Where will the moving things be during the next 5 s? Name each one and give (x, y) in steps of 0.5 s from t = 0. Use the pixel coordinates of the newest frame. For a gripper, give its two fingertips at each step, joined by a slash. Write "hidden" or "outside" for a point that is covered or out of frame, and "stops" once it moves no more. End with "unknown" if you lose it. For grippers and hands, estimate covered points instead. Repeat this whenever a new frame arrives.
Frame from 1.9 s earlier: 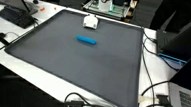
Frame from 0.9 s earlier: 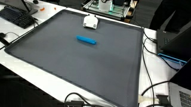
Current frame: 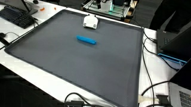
white dough cutter: (90, 22) (90, 22) (90, 22) (90, 22) (90, 22) (89, 22) (89, 21) (92, 14) (93, 16) (94, 20) (95, 23)
gripper: (97, 4)/(99, 9) (95, 12)/(96, 17) (94, 16)/(94, 22) (92, 19)/(93, 24) (91, 21)/(91, 24) (90, 23)/(90, 23) (90, 23)/(90, 23) (92, 16)/(92, 16) (98, 11)/(99, 11) (99, 17)/(99, 17) (95, 23)/(96, 24)

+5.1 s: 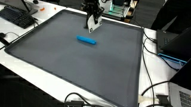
white dough cutter: (95, 23) (95, 24) (95, 27) (94, 33) (92, 38) (91, 39) (90, 41) (90, 41) (91, 41) (93, 40) (98, 40)
blue dough piece: (94, 42) (94, 42) (94, 42) (94, 42) (94, 42) (94, 43) (93, 43) (93, 43) (94, 43) (95, 42) (100, 43)
gripper: (95, 23)/(96, 24) (95, 23)/(96, 23) (97, 26)/(97, 26) (95, 32)/(96, 33) (92, 37)/(93, 37) (91, 39)/(92, 39) (91, 40)/(92, 40) (91, 40)/(92, 41) (92, 39)/(93, 39) (94, 38)/(95, 38) (99, 38)/(99, 38)

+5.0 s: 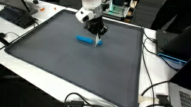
white dough cutter: (98, 40) (103, 40) (98, 35) (91, 34) (88, 35) (88, 37) (88, 38) (89, 39) (90, 39) (92, 39) (94, 39)
blue dough piece: (100, 43) (107, 44) stops
blue dough piece: (91, 41) (91, 41) (91, 41) (91, 41) (91, 41) (91, 41) (91, 42) (92, 42) (93, 42) (95, 42) (97, 42)
gripper: (99, 38)/(99, 38) (104, 38)/(104, 38) (98, 34)/(99, 34) (91, 32)/(91, 32) (89, 34)/(90, 34) (88, 36)/(89, 36) (89, 37)/(89, 37) (89, 38)/(89, 38) (91, 38)/(92, 38) (93, 38)/(93, 38) (95, 37)/(95, 37)

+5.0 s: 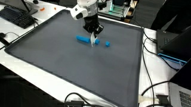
white dough cutter: (94, 39) (90, 35) (85, 34) (84, 34) (84, 35) (84, 36) (84, 37) (85, 37) (86, 37) (87, 38) (88, 37)
blue dough piece: (87, 40) (87, 40) (87, 40) (87, 40) (87, 40) (87, 40) (87, 40) (87, 40) (88, 41) (90, 41) (91, 41)
gripper: (95, 37)/(95, 37) (91, 34)/(91, 34) (85, 33)/(86, 33) (85, 33)/(85, 33) (85, 34)/(86, 34) (85, 35)/(86, 35) (85, 35)/(86, 35) (86, 36)/(86, 36) (86, 36)/(87, 36) (88, 36)/(88, 37) (90, 37)/(90, 37)

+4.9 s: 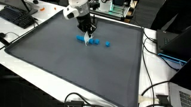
white dough cutter: (88, 38) (87, 36) (82, 33) (81, 33) (80, 34) (80, 36) (80, 36) (82, 37) (83, 37) (84, 29) (89, 20)
gripper: (89, 37)/(90, 37) (88, 35)/(89, 35) (82, 32)/(83, 32) (81, 32)/(81, 32) (81, 34)/(81, 34) (81, 34)/(82, 35) (81, 35)/(82, 35) (83, 36)/(84, 36) (84, 36)/(84, 36) (85, 29)/(85, 29) (90, 21)/(90, 21)

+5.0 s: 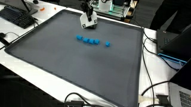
gripper: (90, 21)/(90, 21) (92, 18)/(93, 18) (92, 20)/(92, 20) (91, 20)/(91, 21) (91, 22)/(91, 22) (90, 23)/(90, 23) (90, 23)/(90, 23) (90, 22)/(89, 24) (88, 14)/(89, 19) (88, 5)/(93, 10) (89, 3)/(101, 6)

